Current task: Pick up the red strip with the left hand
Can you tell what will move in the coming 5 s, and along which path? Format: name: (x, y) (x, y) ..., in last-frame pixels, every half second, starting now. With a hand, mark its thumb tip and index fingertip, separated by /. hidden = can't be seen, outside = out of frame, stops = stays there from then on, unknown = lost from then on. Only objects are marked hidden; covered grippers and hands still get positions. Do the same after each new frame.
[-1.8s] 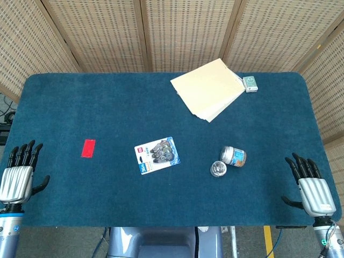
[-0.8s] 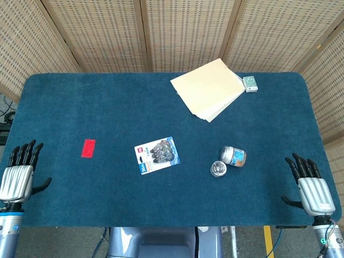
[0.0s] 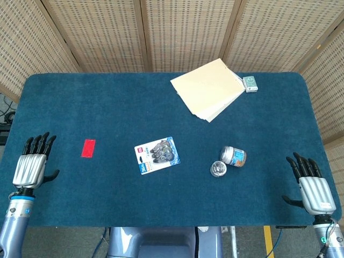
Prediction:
left hand: (58, 170)/(55, 136) (70, 166)/(71, 134) (79, 164)/(82, 132) (82, 162)/(85, 131) (84, 161)/(87, 131) (85, 160)/(90, 131) (87, 160)/(93, 131) (88, 159)/(95, 131) (91, 153)/(99, 124) (95, 151)/(100, 123) (89, 157)/(91, 141)
right hand: (283, 196)/(286, 157) (284, 196)/(289, 157) stops

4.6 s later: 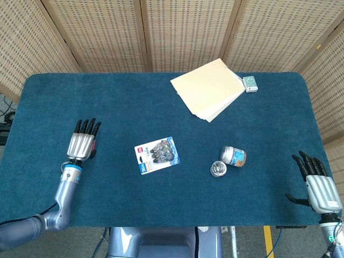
red strip: (88, 148) (89, 148) (89, 148) (89, 148) (89, 148) (89, 148) (89, 147) (89, 147) (89, 146) (89, 144) (88, 140)
left hand: (95, 151)/(100, 123) (87, 158)/(89, 146) (83, 157)/(85, 148) (86, 156)/(88, 147) (87, 156)/(89, 146) (88, 155)/(90, 147) (90, 154)/(91, 148) (90, 153)/(91, 148) (89, 152)/(91, 147) (91, 146)/(92, 141) (90, 140)/(91, 135)

